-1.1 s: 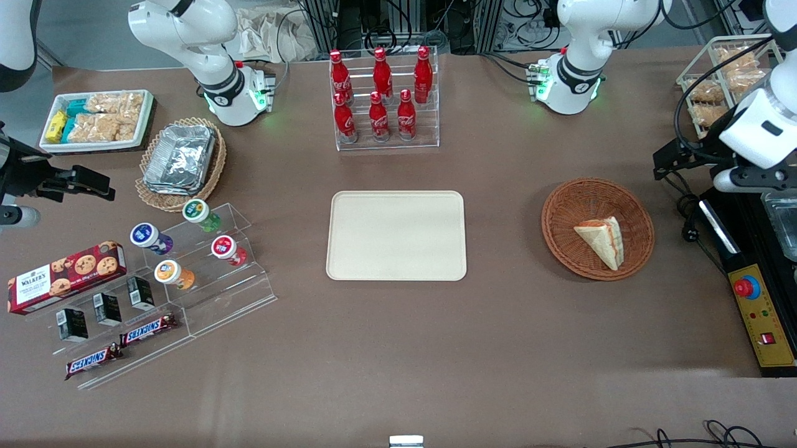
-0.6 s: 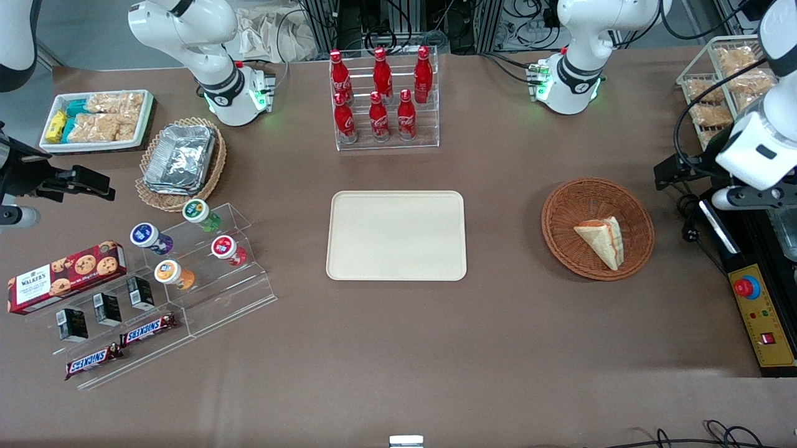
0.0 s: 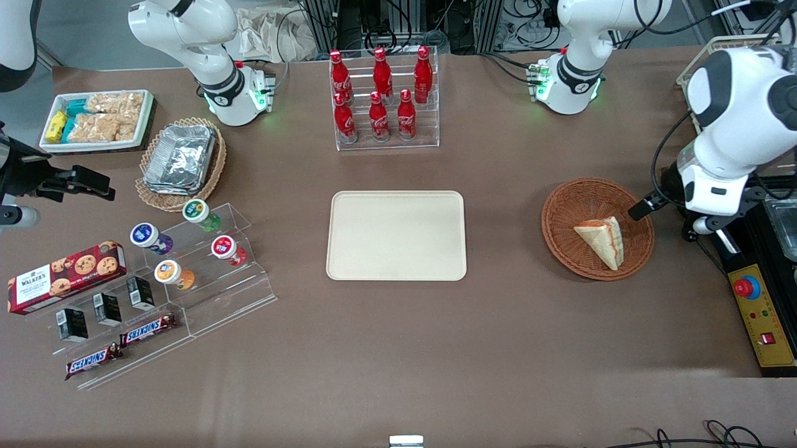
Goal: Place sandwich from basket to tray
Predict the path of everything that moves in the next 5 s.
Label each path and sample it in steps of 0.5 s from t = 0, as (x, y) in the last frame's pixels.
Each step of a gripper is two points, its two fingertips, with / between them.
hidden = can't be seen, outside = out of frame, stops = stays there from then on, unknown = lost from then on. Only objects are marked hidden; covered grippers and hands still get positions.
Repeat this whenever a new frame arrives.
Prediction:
triangular sandwich: (603, 240) (603, 240) (603, 240) (603, 240) (603, 240) (599, 245) (613, 228) (554, 231) (470, 243) (443, 256) (443, 254)
gripper: (633, 217)/(664, 196) (624, 224)/(645, 199) (612, 239)/(630, 214) (604, 240)/(623, 216) (598, 238)/(609, 223) (592, 239)/(599, 230) (622, 218)/(630, 213) (553, 209)/(563, 206) (455, 224)/(464, 222) (440, 245)/(447, 243) (437, 242)/(444, 240)

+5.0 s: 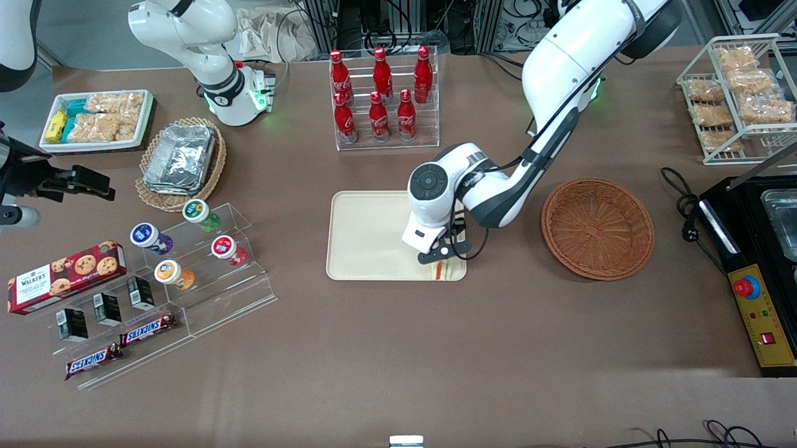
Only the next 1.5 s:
gripper: (437, 242)/(444, 240) (436, 235)/(444, 232) (426, 236)/(455, 228) (454, 236)/(490, 221)

